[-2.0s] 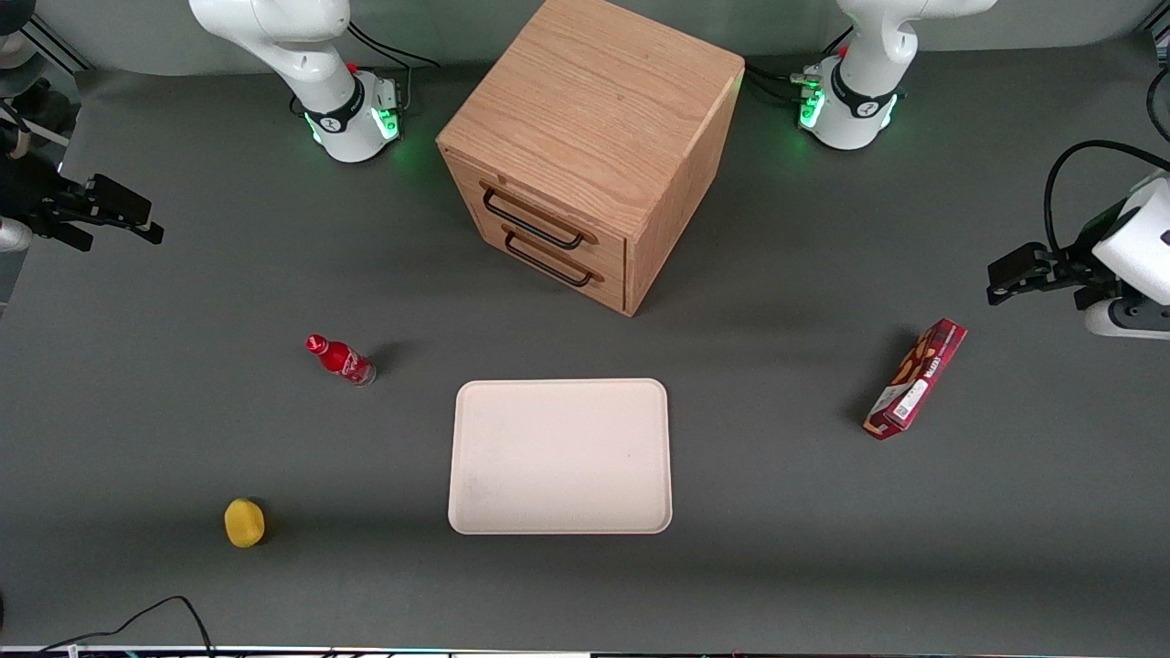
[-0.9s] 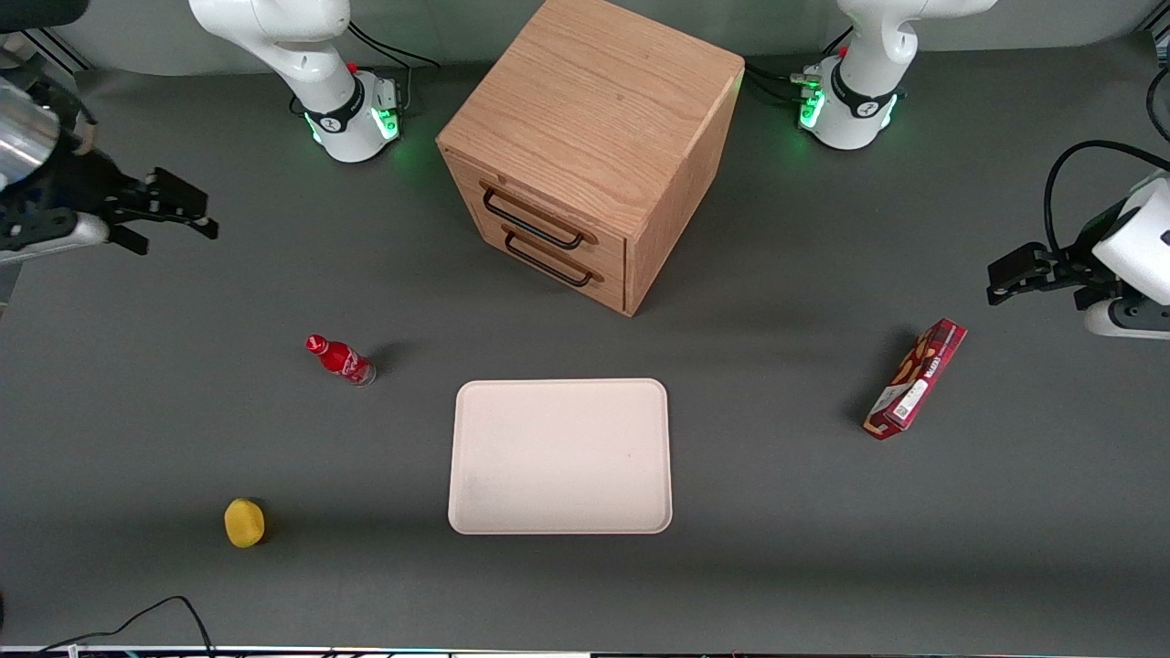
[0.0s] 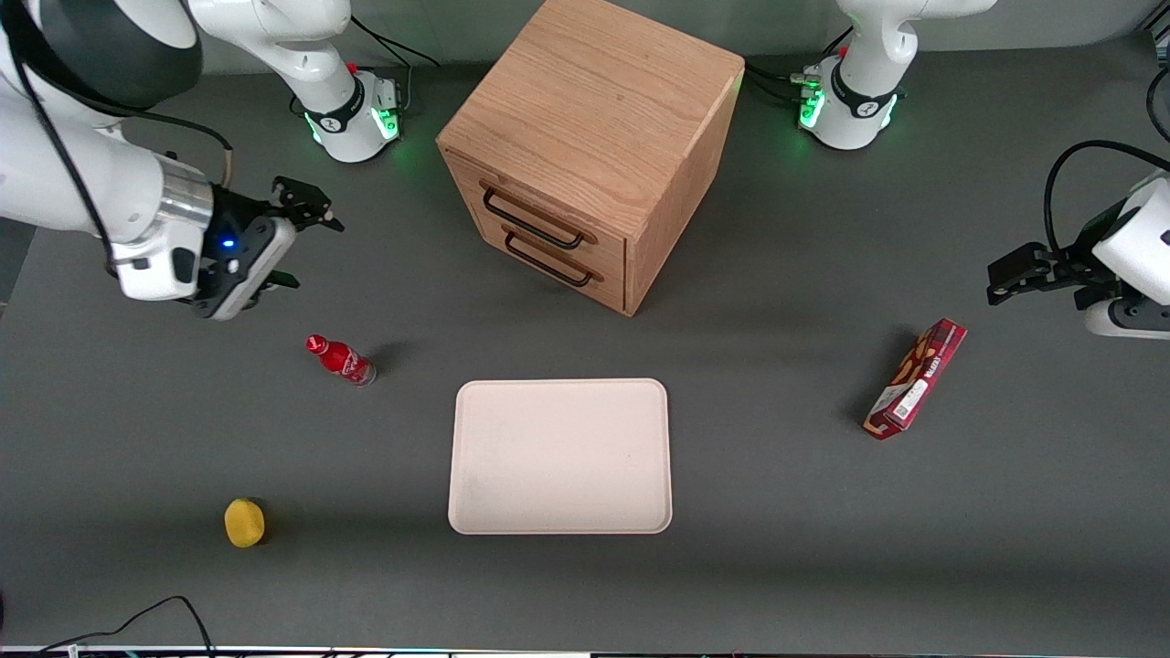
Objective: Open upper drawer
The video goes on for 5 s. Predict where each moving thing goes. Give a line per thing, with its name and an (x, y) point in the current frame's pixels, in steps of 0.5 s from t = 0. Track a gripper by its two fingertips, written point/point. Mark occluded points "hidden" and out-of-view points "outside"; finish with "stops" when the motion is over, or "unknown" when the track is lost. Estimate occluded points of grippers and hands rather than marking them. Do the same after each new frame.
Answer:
gripper: (299, 280)/(340, 228) (333, 268)/(358, 206) (404, 261)/(419, 198) (461, 266)/(471, 203) (480, 274)/(489, 214) (504, 269)/(514, 211) (508, 262)/(522, 207) (512, 268)/(528, 214) (521, 268)/(538, 216) (522, 271)/(541, 219) (529, 273)/(548, 222)

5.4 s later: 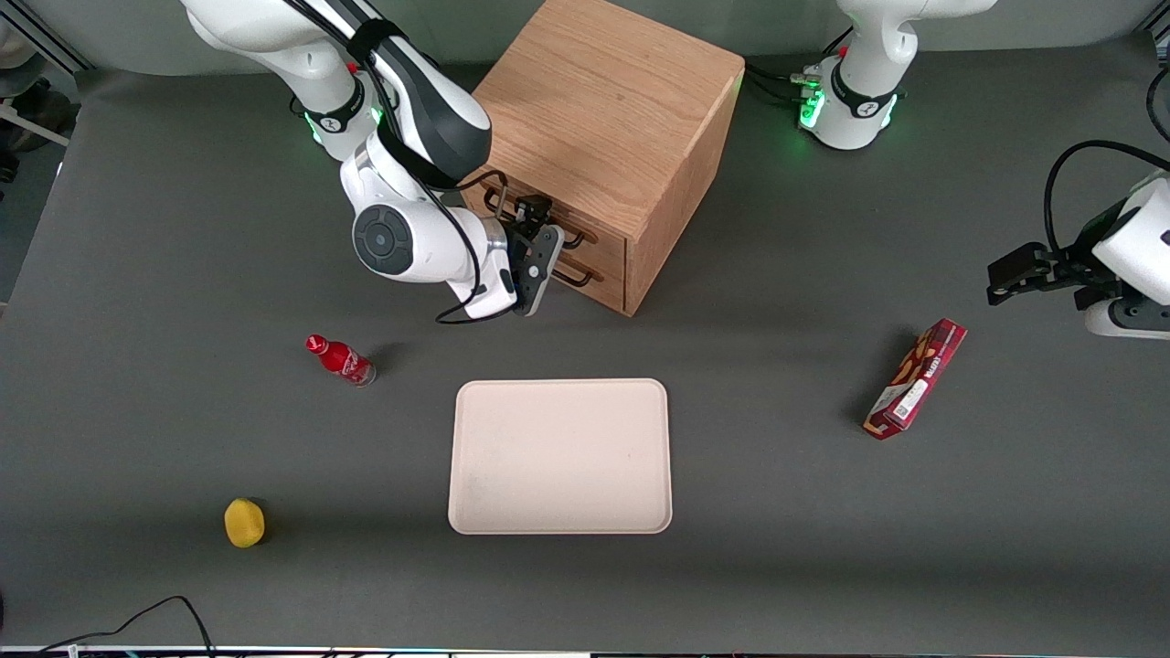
wooden upper drawer with black handle: (572, 163) (572, 163) (572, 163) (569, 169) (557, 186) (546, 203) (535, 220) (521, 239) (506, 262) (500, 269) (495, 279)
gripper: (532, 276)/(552, 225) (530, 281)/(550, 230) (530, 284)/(550, 233) (524, 293)/(545, 243) (508, 311)/(531, 261) (492, 334)/(518, 284) (479, 354)/(506, 305) (455, 373)/(482, 323) (431, 397)/(460, 348) (423, 405)/(452, 356) (401, 417)/(431, 367)

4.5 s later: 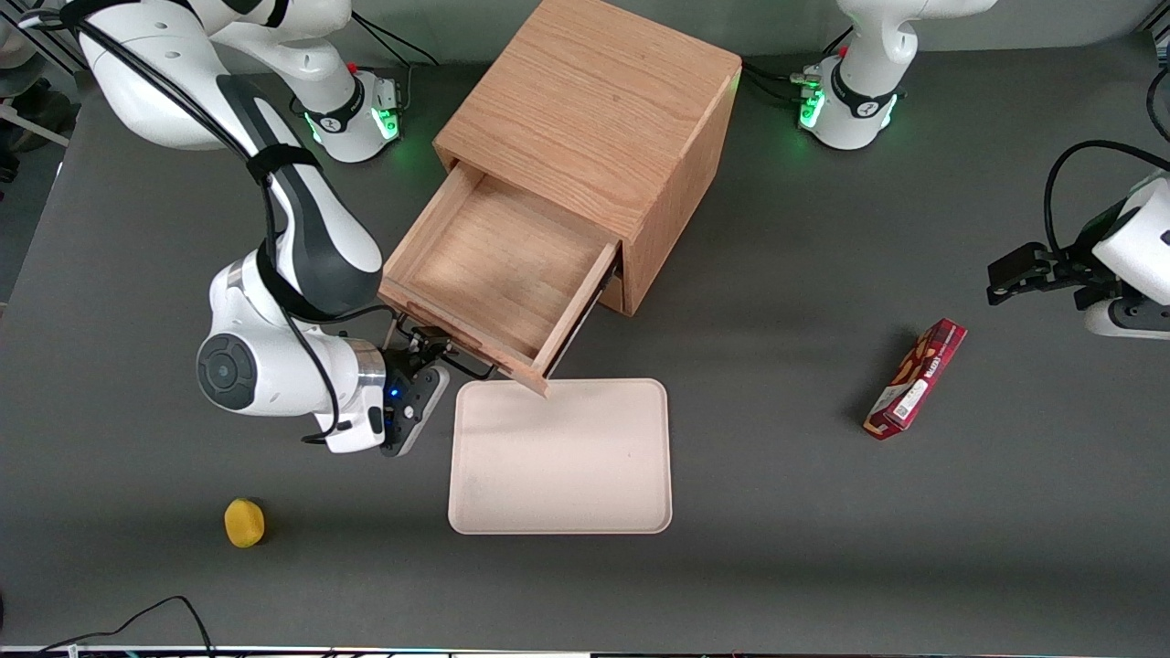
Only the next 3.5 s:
gripper: (424, 404)/(453, 355) (402, 416)/(432, 367) (389, 422)/(421, 372) (359, 422)/(393, 368) (277, 400)/(323, 342) (149, 333)/(209, 288) (82, 249)/(150, 226) (84, 224)/(150, 206)

